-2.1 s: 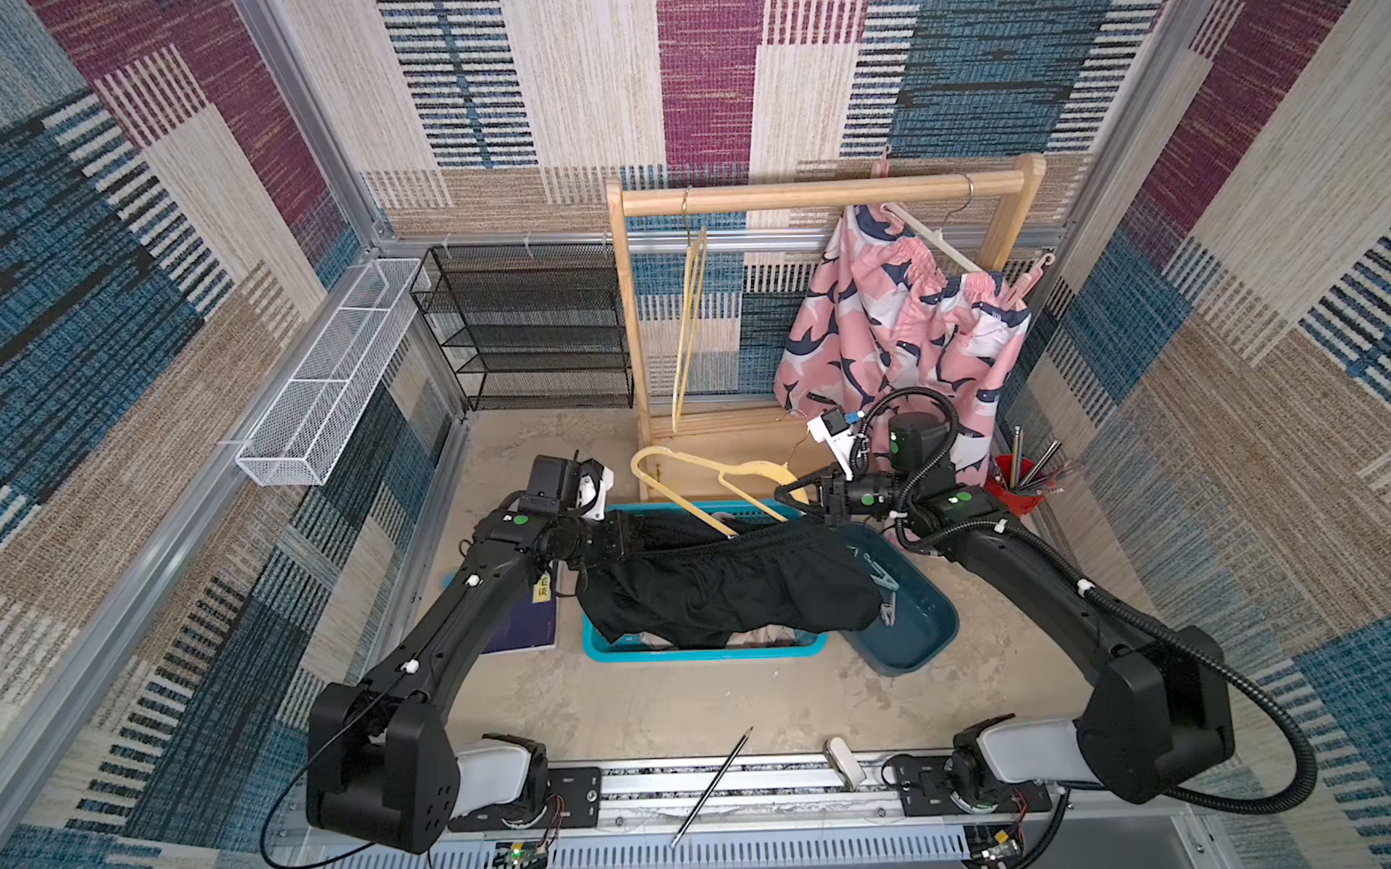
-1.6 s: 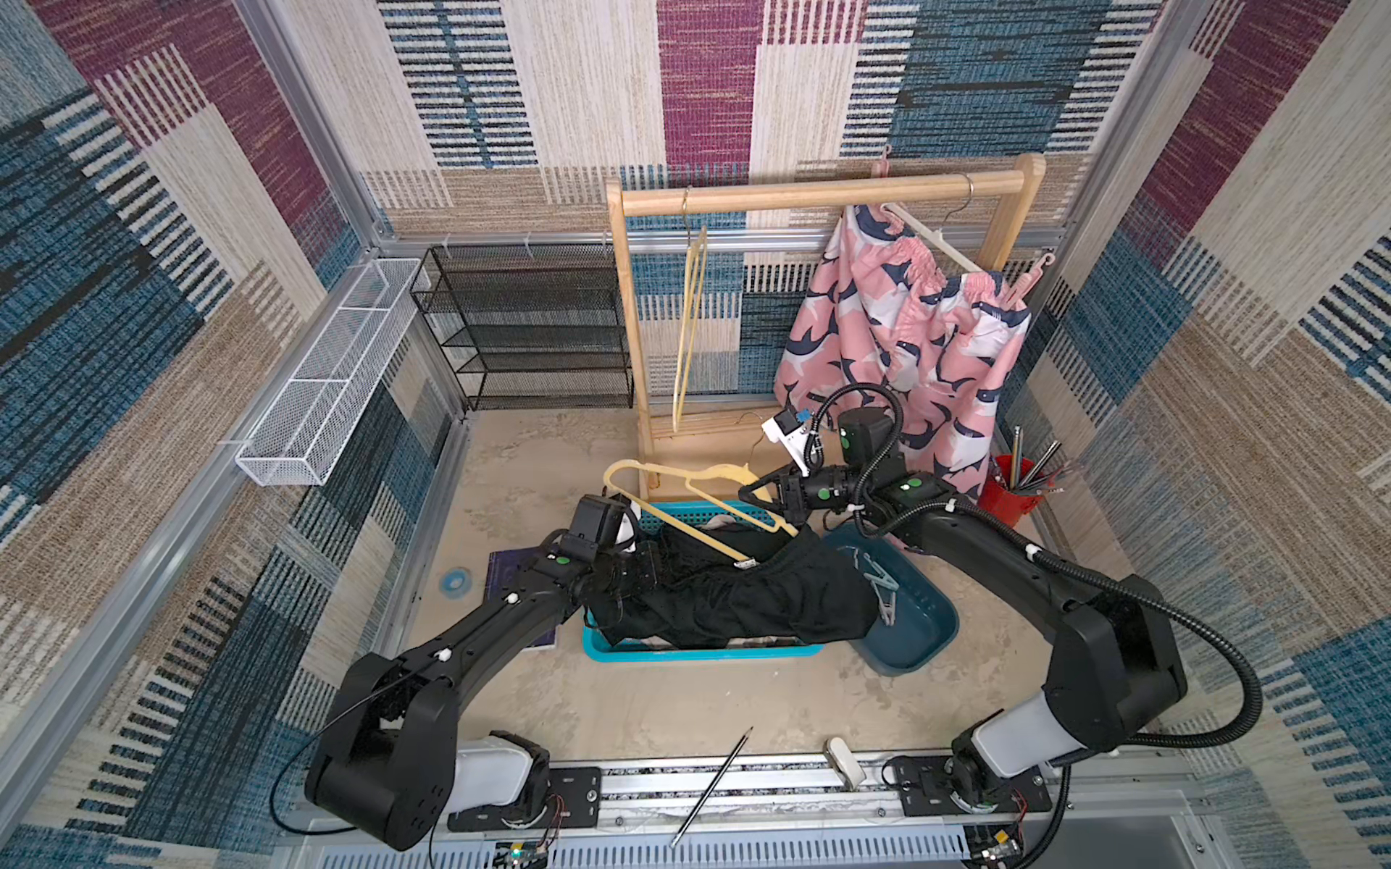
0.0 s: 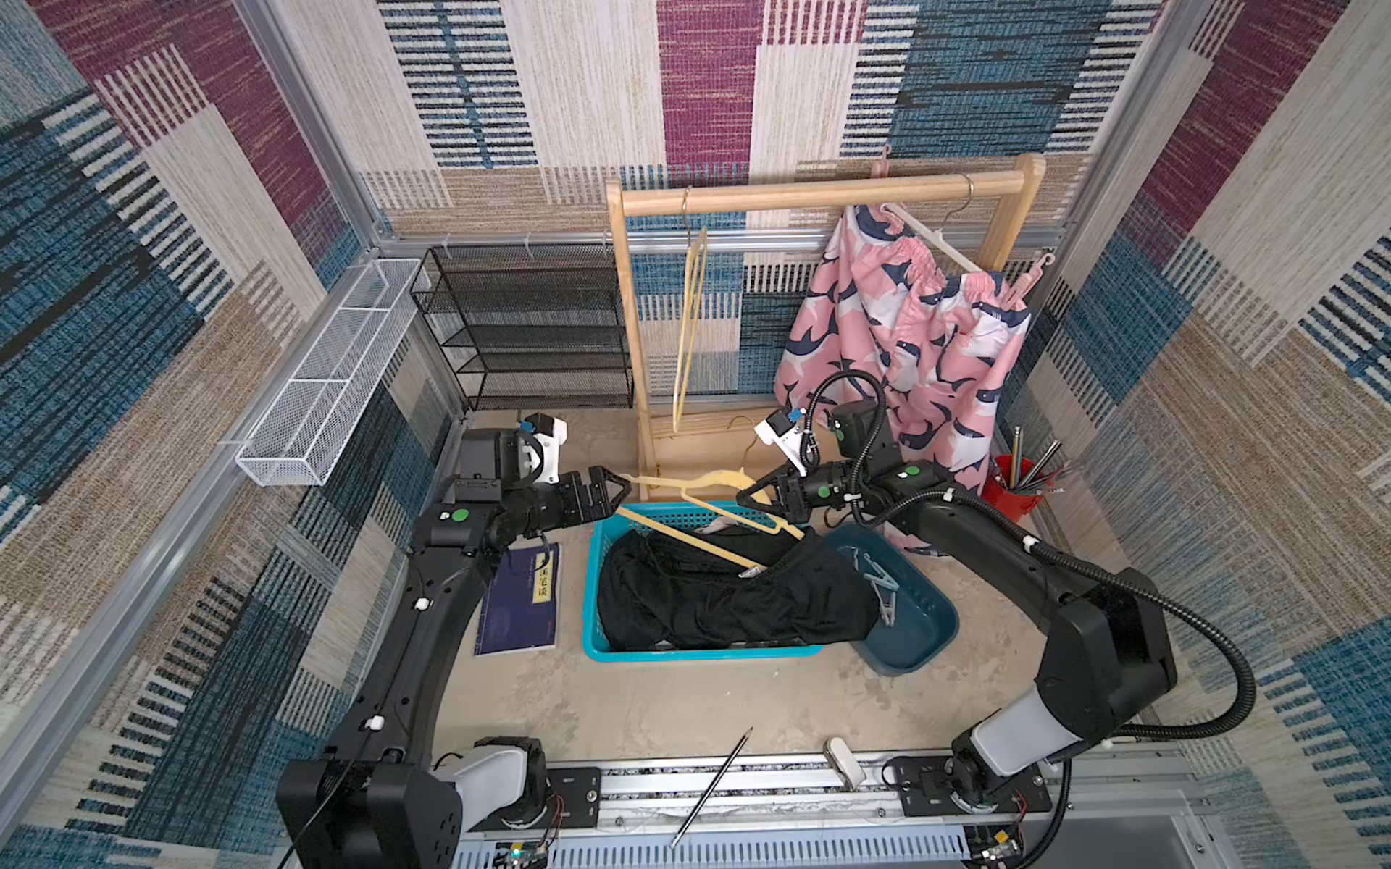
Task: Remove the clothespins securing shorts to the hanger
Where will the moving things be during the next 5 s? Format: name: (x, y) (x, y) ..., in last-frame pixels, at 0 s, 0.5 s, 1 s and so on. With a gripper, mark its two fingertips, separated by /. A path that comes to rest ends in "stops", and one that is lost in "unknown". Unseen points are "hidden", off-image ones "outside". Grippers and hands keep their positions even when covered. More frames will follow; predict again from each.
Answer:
yellow hanger: (695, 513) (691, 543) (689, 554) (689, 558) (709, 558) (713, 561) (702, 559) (691, 558) (686, 556) (667, 556) (665, 537)
robot's left gripper: (584, 499)/(629, 487) (625, 500)/(670, 515) (640, 521)/(676, 539) (648, 533)/(677, 549) (664, 544)/(672, 550) (673, 551)/(675, 553) (663, 551)/(665, 553) (652, 553)/(654, 555) (649, 552)/(651, 554) (634, 552)/(637, 554) (625, 538)/(628, 539)
robot's right gripper: (737, 500)/(738, 499) (720, 522)/(720, 520) (713, 532)/(713, 530) (713, 533)/(713, 532) (731, 527)/(731, 526) (731, 526)/(730, 524) (744, 500)/(756, 484) (787, 519)/(820, 506) (799, 536)/(800, 536) (823, 524)/(824, 524) (802, 533)/(802, 533)

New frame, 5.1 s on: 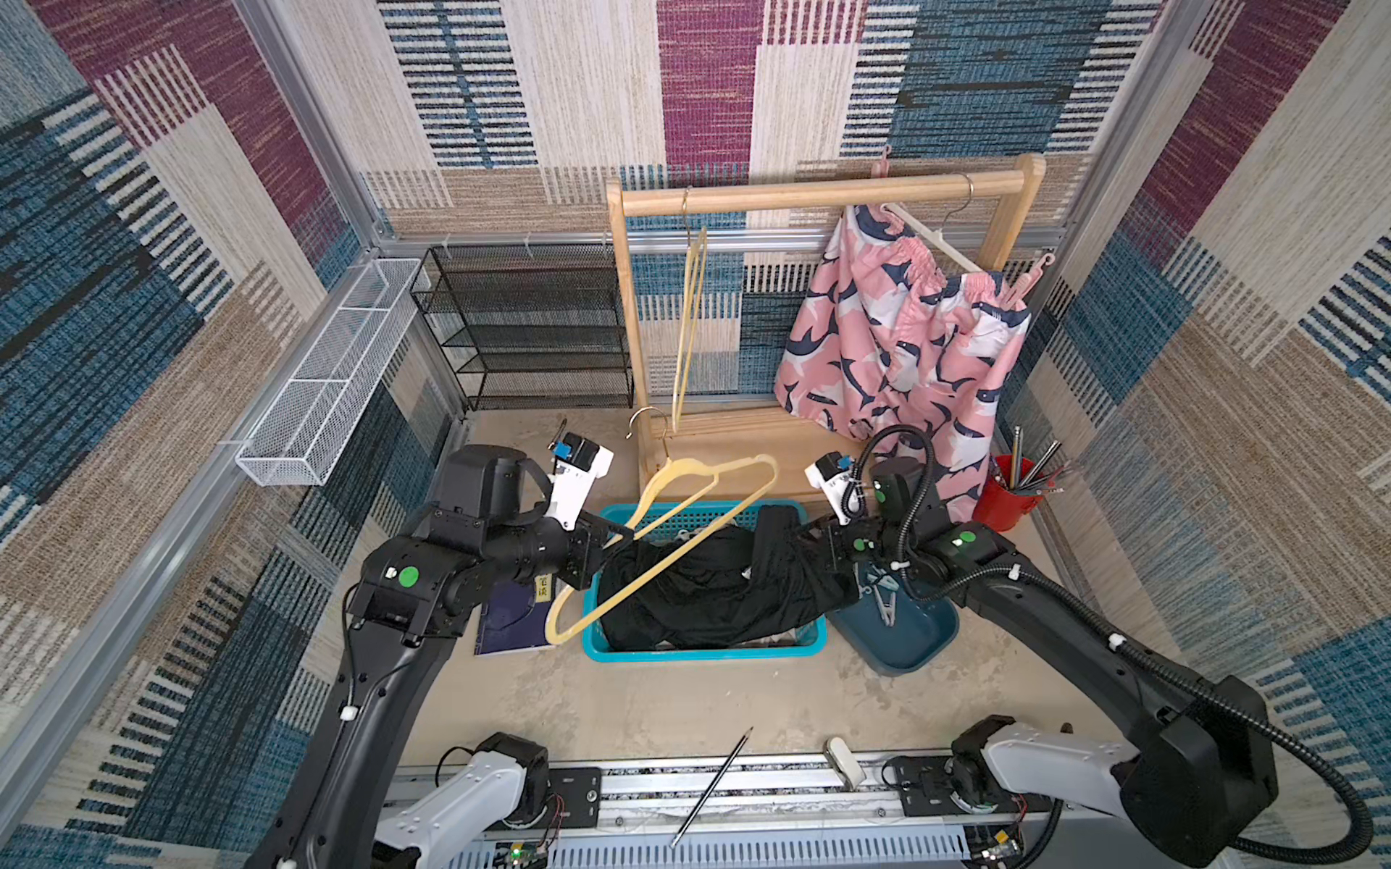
yellow hanger: (665, 534) (678, 520) (682, 519) (682, 519) (687, 519) (699, 524) (716, 532) (724, 532) (731, 537) (731, 536) (741, 515)
robot's left gripper: (629, 534)/(632, 535) (643, 516)/(646, 517) (647, 518)/(650, 519) (649, 518)/(652, 519) (653, 516)/(656, 517) (664, 521)/(666, 521) (676, 528)/(678, 529) (680, 530)/(682, 532) (682, 535)/(683, 537) (679, 538)/(682, 540) (659, 517)/(690, 535)
robot's right gripper: (789, 538)/(790, 538) (714, 592)/(714, 592) (691, 606)/(691, 606) (697, 562)/(714, 551) (748, 578)/(769, 572) (748, 555)/(766, 550) (848, 495)/(864, 490) (844, 512)/(855, 502) (843, 511)/(851, 498) (850, 507)/(850, 506) (865, 509)/(865, 507)

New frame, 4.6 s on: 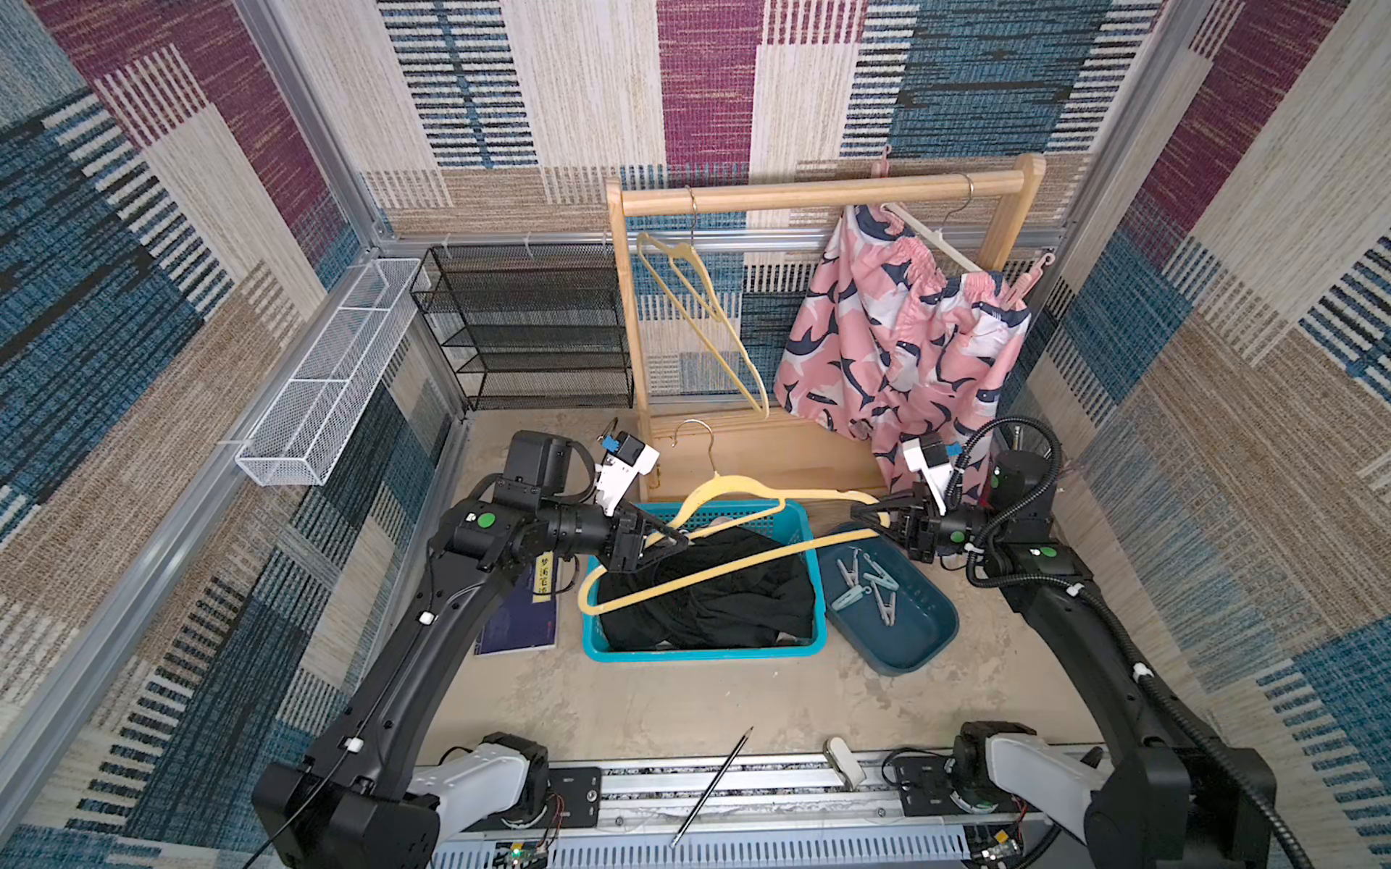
yellow hanger: (730, 534) (745, 508) (765, 495) (826, 421) (848, 385) (839, 356) (844, 295) (832, 291) (797, 306) (767, 285) (796, 337)
robot's left gripper: (673, 533)/(687, 544) (650, 507)/(685, 524) (630, 502)/(672, 515) stops
robot's right gripper: (853, 510)/(853, 508) (868, 506)/(869, 504) (872, 498)/(873, 498) (911, 429)/(912, 428) (931, 396)/(933, 395) (938, 367)/(940, 367) (947, 306)/(948, 305) (922, 295)/(924, 294) (890, 355)/(903, 351) (908, 386)/(949, 380) (1014, 323)/(1079, 325)

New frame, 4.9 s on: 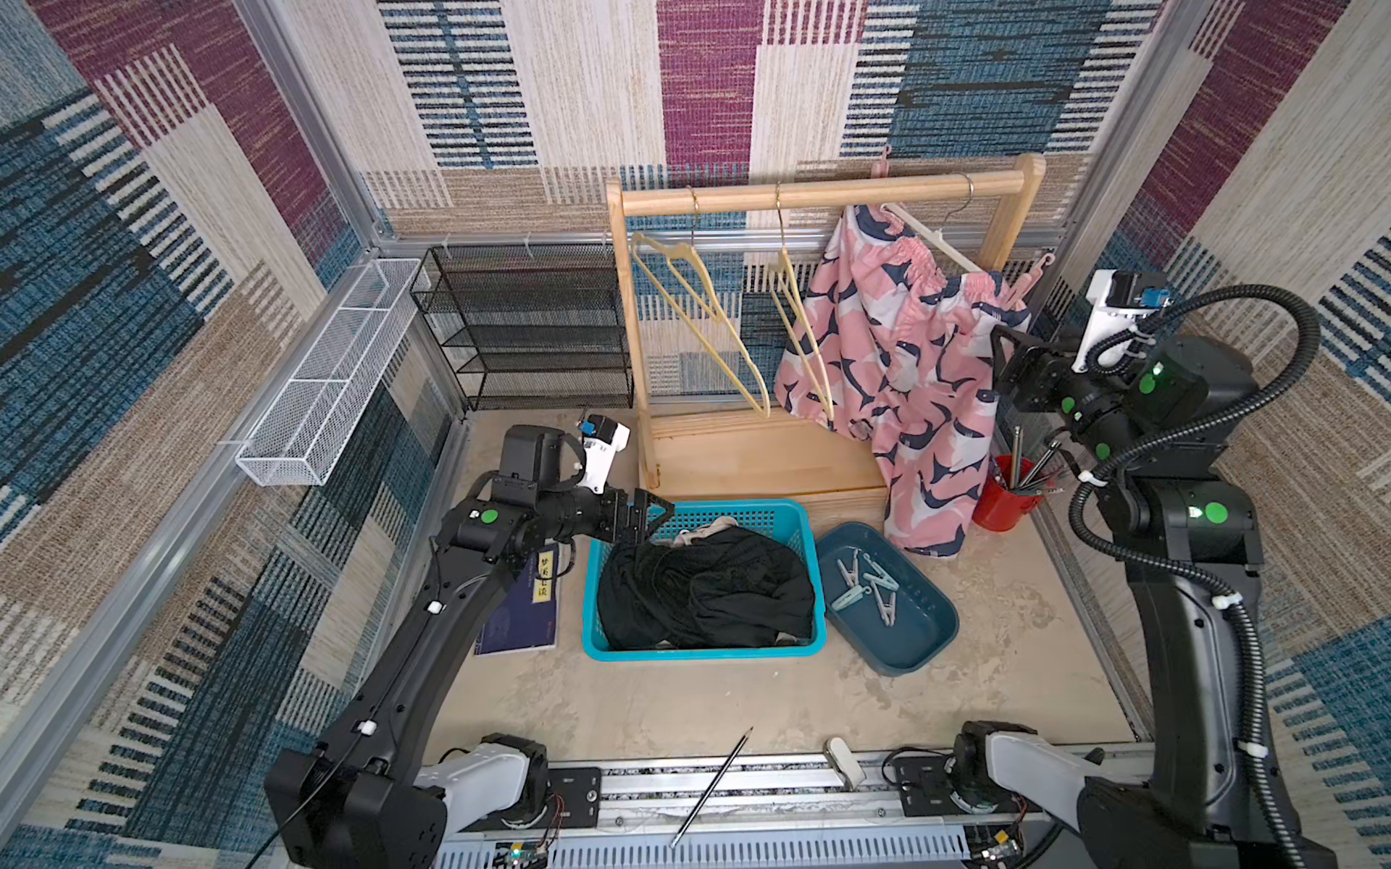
yellow hanger: (800, 339) (779, 329) stops
pink patterned shorts: (902, 369) (902, 369) (902, 369) (902, 369) (902, 369) (902, 370) (902, 365) (893, 415) (880, 461) (838, 479) (795, 491)
white hanger: (941, 248) (941, 248) (941, 248) (941, 248) (942, 248) (941, 244) (954, 228) (937, 298) (893, 391) (822, 461) (759, 489)
pink clothespin: (880, 180) (880, 180) (880, 180) (880, 180) (882, 179) (877, 173) (882, 150) (874, 232) (837, 339) (786, 390) (702, 431)
pink clothespin: (1026, 280) (1026, 280) (1026, 280) (1026, 280) (1023, 282) (1027, 277) (1043, 261) (1015, 330) (961, 415) (886, 472) (838, 493)
robot's left gripper: (628, 499)/(672, 509) (633, 489)/(676, 500) (634, 489)/(677, 499) (634, 489)/(676, 499) (634, 489)/(676, 499) (634, 489)/(677, 498) (634, 489)/(677, 499) (637, 488)/(679, 498) (644, 497)/(684, 501) (631, 499)/(671, 496) (588, 500)/(624, 483)
robot's right gripper: (998, 329)/(1062, 331) (1019, 322)/(1071, 322) (993, 335)/(1038, 328) (988, 327)/(1025, 316) (987, 317)/(1006, 310) (991, 312)/(993, 312) (1005, 296)/(1008, 295) (979, 361)/(982, 361) (933, 444)/(935, 444) (862, 519)/(864, 518) (810, 546)/(811, 544)

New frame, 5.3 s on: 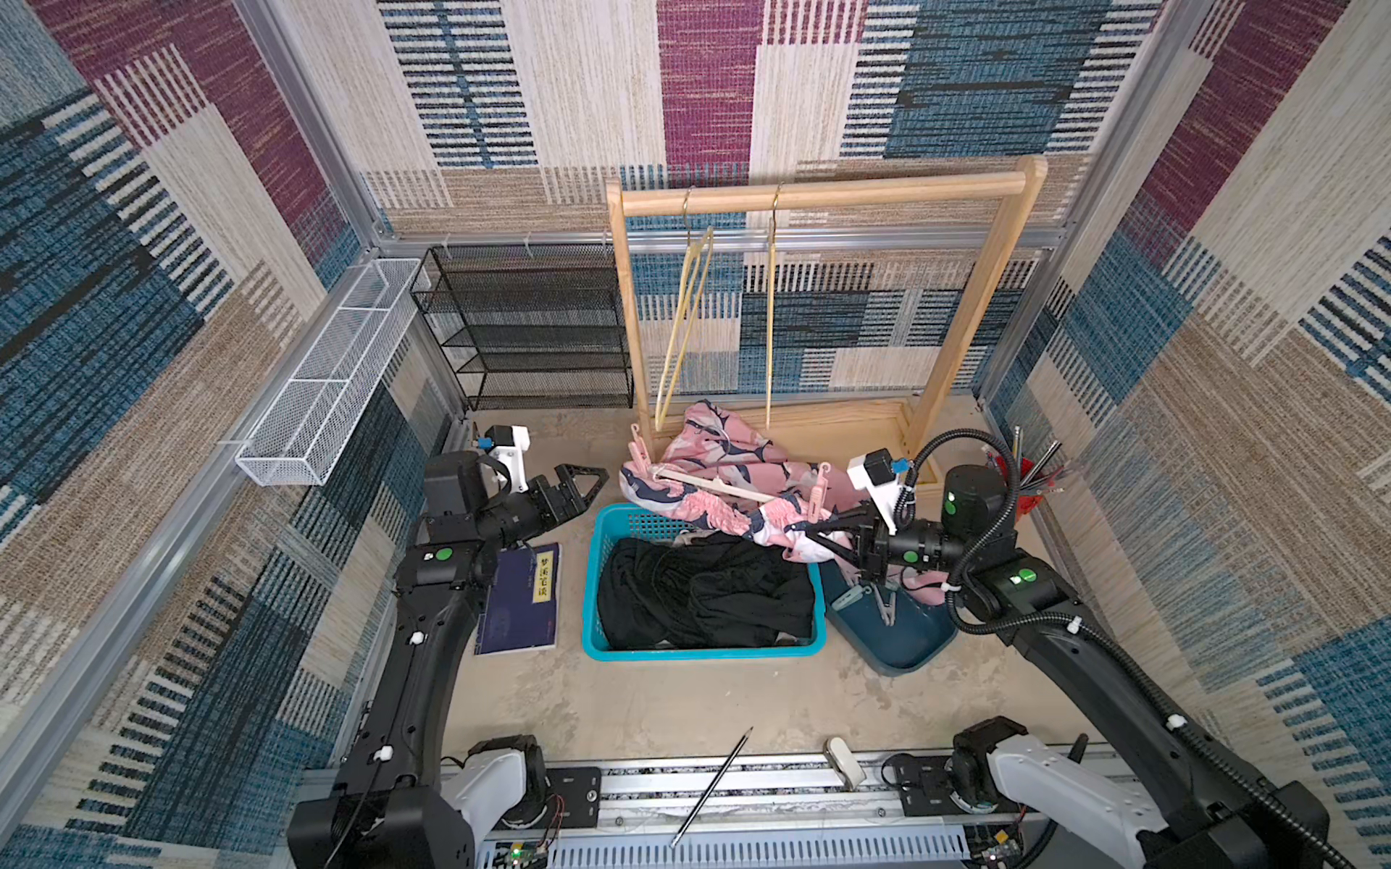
pink patterned shorts: (769, 495) (771, 498) (774, 501) (778, 504) (775, 504) (771, 503) (765, 498) (754, 478) (747, 457) (764, 454) (776, 462)
white hanger: (724, 489) (720, 475) (717, 462) (715, 450) (714, 447) (716, 442) (719, 429) (718, 405) (728, 377) (748, 350) (750, 339)
pink clothespin: (639, 452) (626, 444) (617, 435) (609, 426) (603, 425) (603, 422) (606, 412) (599, 391) (593, 368) (600, 349) (606, 348)
pink clothespin: (819, 491) (824, 472) (832, 453) (839, 434) (838, 429) (838, 422) (835, 408) (833, 377) (853, 336) (891, 293) (891, 275)
robot's left gripper: (571, 494)/(605, 474) (564, 489)/(594, 472) (577, 473)/(601, 471) (586, 466)/(602, 471) (594, 465)/(606, 471) (611, 473)/(611, 473) (613, 466)/(614, 467) (605, 446)/(606, 446) (599, 431)/(600, 433) (611, 405)/(611, 407) (637, 418)/(637, 419)
robot's right gripper: (806, 531)/(806, 528) (804, 514)/(805, 511) (826, 487)/(826, 484) (827, 481)/(826, 479) (826, 477)/(825, 474) (824, 467)/(823, 465) (828, 470)/(826, 456) (859, 437)/(880, 424) (896, 418)/(927, 413) (918, 403)/(950, 401) (905, 423)/(933, 419)

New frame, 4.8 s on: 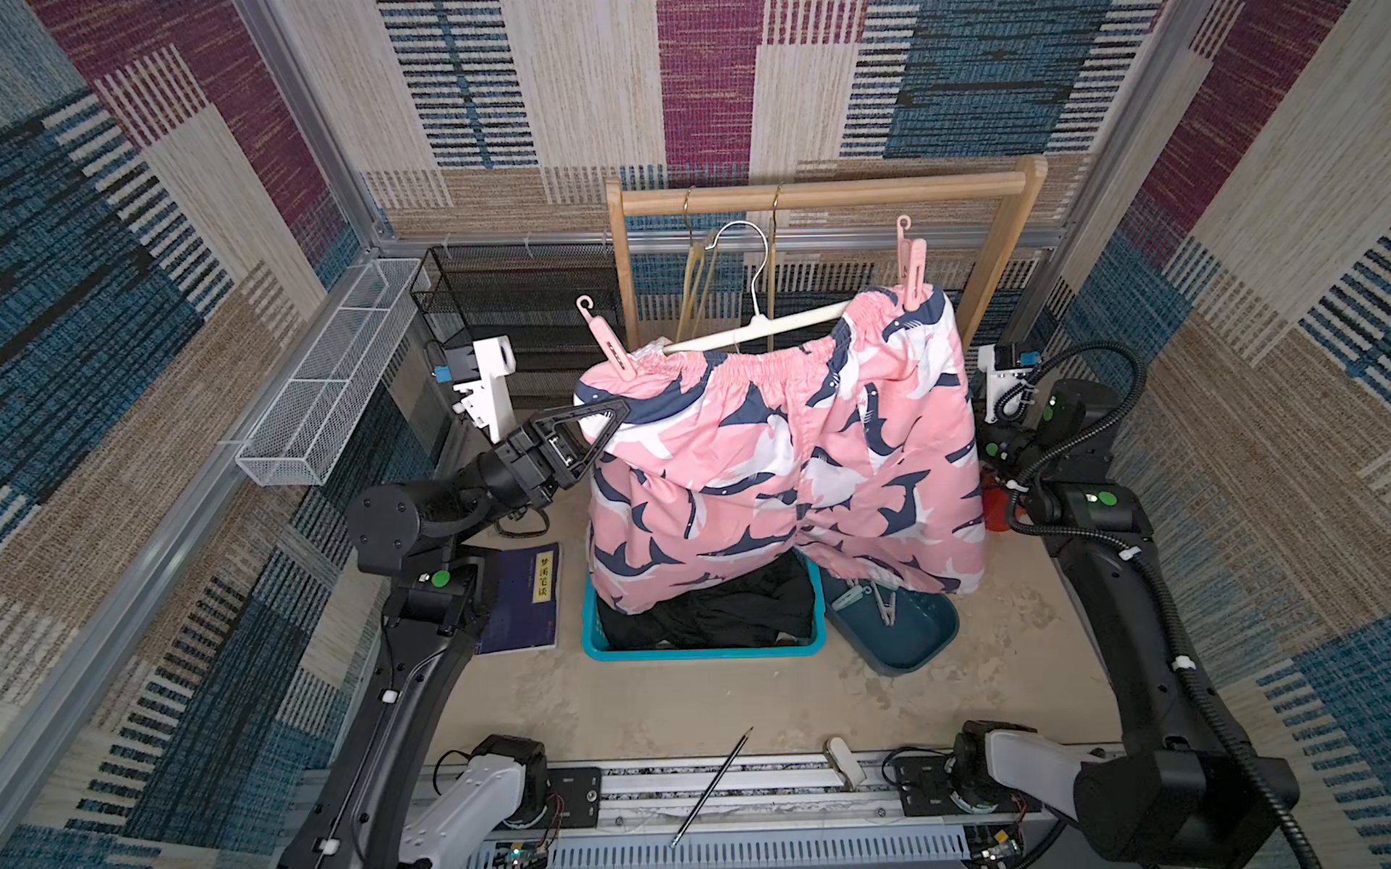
pink patterned shorts: (785, 454) (767, 470) (735, 480) (713, 484) (705, 495) (700, 503) (710, 504) stops
white hanger: (759, 332) (741, 347) (719, 358) (712, 368) (717, 386) (721, 403) (726, 394) stops
pink clothespin: (604, 339) (607, 358) (598, 369) (595, 373) (604, 382) stops
pink clothespin: (911, 265) (868, 287) (827, 306) (818, 323) (817, 348) (817, 376) (833, 360) stops
robot's left gripper: (625, 402)/(625, 403) (641, 425)/(640, 425) (610, 421)/(610, 421) (611, 425)/(611, 425) (615, 433)/(615, 433) stops
robot's right gripper: (914, 405)/(944, 402) (867, 461)/(891, 453) (796, 508)/(815, 495) (728, 544)/(746, 529) (683, 567)/(702, 551) (680, 592)/(700, 574) (706, 576)/(732, 558) (793, 549)/(826, 544) (833, 552)/(865, 554) (812, 558)/(836, 553) (766, 575)/(788, 564)

